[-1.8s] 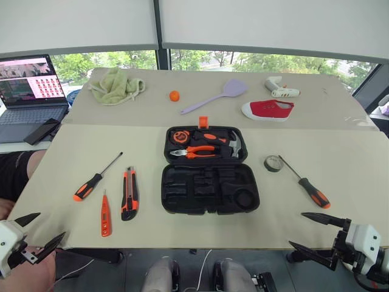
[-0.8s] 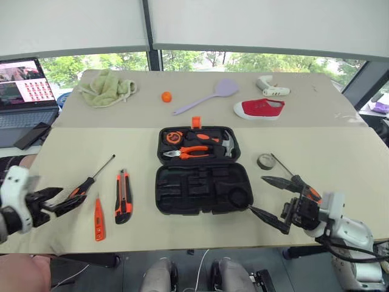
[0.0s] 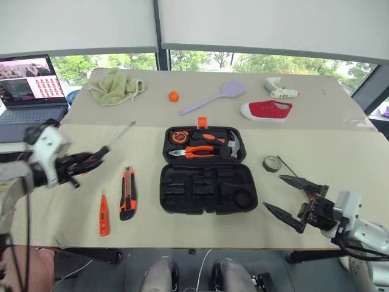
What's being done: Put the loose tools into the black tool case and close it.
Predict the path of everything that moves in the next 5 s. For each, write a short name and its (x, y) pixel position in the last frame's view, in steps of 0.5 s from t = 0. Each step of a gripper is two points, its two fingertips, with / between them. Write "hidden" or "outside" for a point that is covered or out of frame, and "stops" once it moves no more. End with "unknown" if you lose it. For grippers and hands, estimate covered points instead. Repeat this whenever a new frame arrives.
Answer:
black and orange screwdriver: (106, 150) (196, 168) (198, 170) (198, 172) (198, 172) (197, 172) (196, 173) (196, 173) (190, 173) (195, 173) (195, 173)
black and orange screwdriver: (304, 184) (299, 180) (303, 182) (303, 182) (303, 183) (302, 182) (301, 181) (302, 179) (302, 159) (227, 168) (208, 174)
orange voltage tester pen: (104, 215) (100, 219) (103, 216) (103, 216) (104, 216) (103, 217) (102, 218) (103, 218) (97, 221) (101, 219) (101, 219)
orange and black utility knife: (128, 194) (124, 196) (128, 195) (128, 195) (127, 195) (127, 195) (127, 196) (126, 196) (121, 199) (125, 197) (125, 197)
roll of black tape: (272, 164) (267, 161) (271, 162) (271, 162) (271, 163) (270, 162) (269, 162) (266, 165) (258, 163) (264, 165) (264, 165)
black tool case: (207, 172) (203, 171) (206, 171) (206, 171) (206, 172) (206, 172) (205, 172) (205, 172) (198, 172) (204, 172) (204, 172)
left gripper: (96, 155)/(103, 161) (194, 167)/(196, 172) (196, 169)/(196, 173) (198, 169)/(198, 173) (196, 171)/(196, 179) (185, 176)/(186, 196) (174, 181)/(176, 213) (181, 177)/(183, 214) (172, 170)/(177, 204) (141, 175)/(150, 203) (139, 176)/(148, 203)
right gripper: (278, 176)/(263, 203) (291, 172)/(273, 198) (291, 175)/(272, 200) (290, 175)/(271, 199) (296, 177)/(277, 200) (312, 183)/(293, 201) (327, 189)/(309, 202) (319, 184)/(308, 192) (316, 163)/(308, 171) (241, 165)/(240, 174) (223, 163)/(222, 176)

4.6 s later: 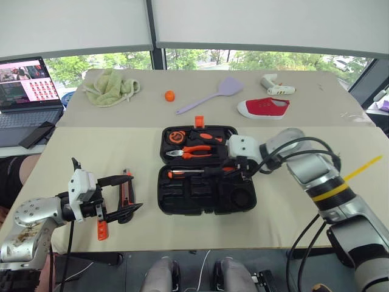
black and orange screwdriver: (208, 172) (208, 175) (208, 178) (208, 180) (207, 180) (207, 180) (209, 181) stops
orange voltage tester pen: (102, 218) (101, 220) (99, 221) (98, 221) (98, 221) (98, 221) (100, 219) (100, 219) (102, 216) (126, 206) (166, 191)
left gripper: (134, 177)/(143, 204) (140, 176)/(149, 203) (147, 175)/(155, 202) (150, 175)/(158, 203) (146, 179)/(154, 207) (125, 182)/(136, 208) (35, 226)/(60, 234) (66, 223)/(93, 225) (93, 218)/(107, 217) (119, 207)/(126, 209) (158, 188)/(160, 195)
right gripper: (222, 167)/(222, 176) (223, 162)/(222, 175) (223, 157)/(222, 175) (220, 157)/(221, 172) (211, 168)/(211, 177) (214, 174)/(213, 178) (261, 183)/(258, 208) (241, 174)/(243, 212) (230, 169)/(234, 209) (236, 169)/(239, 208) (249, 170)/(249, 206)

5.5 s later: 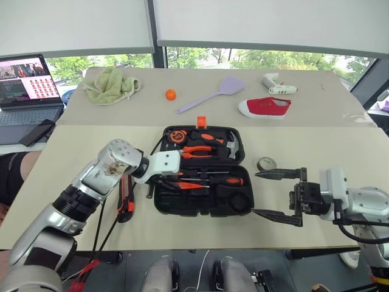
orange and black utility knife: (126, 196) (127, 195) (127, 195) (128, 195) (128, 195) (128, 195) (125, 196) (128, 195) (126, 196) (127, 195) (154, 196)
left gripper: (179, 181)/(178, 189) (183, 181)/(182, 193) (190, 181)/(190, 186) (194, 184)/(194, 187) (195, 184)/(195, 188) (196, 183)/(195, 187) (175, 186)/(175, 189) (62, 216)/(83, 226) (90, 190)/(113, 197) (115, 191)/(138, 192) (146, 192)/(160, 200)
right gripper: (255, 175)/(251, 210) (255, 176)/(251, 211) (253, 174)/(249, 210) (252, 175)/(247, 209) (252, 175)/(247, 210) (253, 175)/(247, 209) (262, 174)/(254, 206) (266, 182)/(261, 212) (253, 173)/(250, 205) (246, 169)/(243, 201) (257, 173)/(252, 205)

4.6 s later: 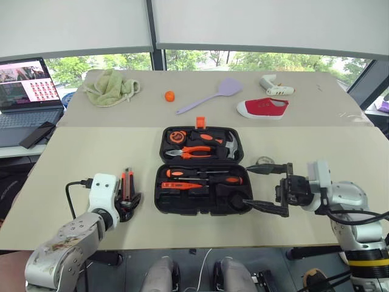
orange and black utility knife: (127, 195) (161, 197) (194, 198) (195, 200) (196, 201) (194, 201) (197, 201) (197, 202) stops
left gripper: (119, 193)/(140, 193) (153, 192)/(164, 202) (188, 190)/(188, 210) (188, 192)/(188, 211) (200, 191)/(201, 213) (198, 201)/(197, 206) (194, 198)/(194, 201) (198, 193)/(198, 196) (189, 184)/(191, 199) (179, 174)/(185, 201) (175, 176)/(181, 207)
right gripper: (246, 169)/(243, 201) (260, 174)/(255, 206) (274, 179)/(267, 210) (276, 184)/(269, 216) (273, 183)/(265, 215) (269, 181)/(262, 213) (269, 185)/(261, 215) (280, 181)/(269, 210) (277, 173)/(267, 197) (274, 164)/(265, 185) (265, 163)/(260, 176)

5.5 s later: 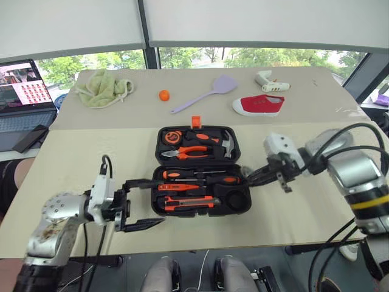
black and orange screwdriver: (191, 173) (196, 173) (198, 174) (198, 174) (199, 176) (205, 187) (205, 187) (204, 187) (204, 187) (200, 186) hidden
black and orange screwdriver: (208, 180) (213, 180) (215, 181) (215, 181) (215, 183) (222, 195) (222, 195) (221, 195) (221, 195) (217, 193) hidden
orange voltage tester pen: (181, 187) (184, 186) (186, 188) (186, 188) (187, 191) (193, 203) (193, 203) (192, 203) (192, 203) (187, 200) hidden
orange and black utility knife: (190, 203) (194, 203) (195, 204) (195, 204) (197, 207) (203, 221) (203, 221) (202, 222) (202, 221) (197, 218) (187, 219)
roll of black tape: (248, 173) (242, 196) (243, 203) (243, 203) (246, 204) (254, 218) (254, 218) (254, 218) (254, 218) (249, 216) hidden
black tool case: (200, 172) (204, 172) (206, 173) (206, 173) (207, 175) (215, 187) (215, 187) (214, 187) (214, 187) (209, 178) (199, 206)
left gripper: (164, 182)/(165, 219) (159, 192)/(160, 228) (157, 190)/(160, 224) (143, 157)/(151, 164) (167, 169)/(165, 175) (167, 173)/(168, 179) (140, 151)/(159, 161) (173, 158)/(172, 162) (173, 154)/(172, 159) (161, 144)/(163, 148) (145, 188)/(144, 201)
right gripper: (247, 176)/(244, 184) (244, 196)/(241, 207) (243, 196)/(245, 216) (254, 165)/(251, 180) (250, 170)/(251, 175) (262, 177)/(260, 182) (273, 148)/(257, 156) (246, 151)/(244, 156) (250, 150)/(250, 155) (253, 145)/(253, 150) (256, 203)/(256, 211)

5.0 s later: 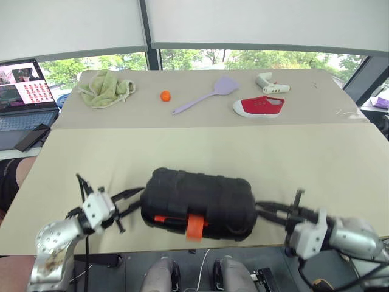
black tool case: (199, 206) (200, 209) (203, 200) (208, 190) (214, 181) (215, 181) (213, 181) (211, 181) (209, 181) (207, 181) (211, 182)
left gripper: (145, 188)/(144, 201) (137, 175)/(142, 183) (154, 178)/(153, 183) (184, 175)/(184, 179) (214, 173)/(214, 175) (222, 178)/(222, 181) (222, 178)/(222, 181) (221, 178)/(221, 181) (219, 178)/(219, 181) (209, 178)/(210, 183) (162, 175)/(170, 193)
right gripper: (256, 203)/(256, 211) (261, 241)/(261, 244) (227, 229)/(227, 233) (238, 218)/(238, 221) (249, 207)/(249, 209) (240, 202)/(239, 204) (238, 198)/(237, 200) (236, 196)/(236, 198) (234, 194)/(234, 196) (239, 189)/(237, 194) (275, 182)/(265, 197)

